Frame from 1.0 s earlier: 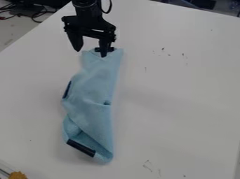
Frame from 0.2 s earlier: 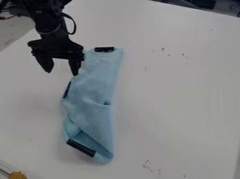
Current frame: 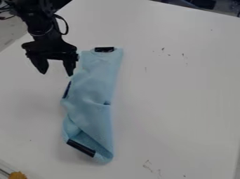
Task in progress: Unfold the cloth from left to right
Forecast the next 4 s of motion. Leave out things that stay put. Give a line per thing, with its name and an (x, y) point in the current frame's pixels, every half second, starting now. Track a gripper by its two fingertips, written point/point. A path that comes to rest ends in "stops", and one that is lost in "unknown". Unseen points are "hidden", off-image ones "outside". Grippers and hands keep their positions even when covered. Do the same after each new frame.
light blue cloth with black tabs: (93, 103) (93, 103) (93, 103) (90, 102) (92, 102) (98, 102) (105, 103) (112, 103) (120, 103)
black robot gripper: (43, 74)/(70, 76) (49, 85)/(74, 86) (55, 93)/(78, 94) (60, 91)/(68, 91) (76, 83)/(80, 83) (108, 72)/(113, 72) (141, 62)/(145, 62) (150, 64)/(166, 64) (160, 66)/(187, 67)

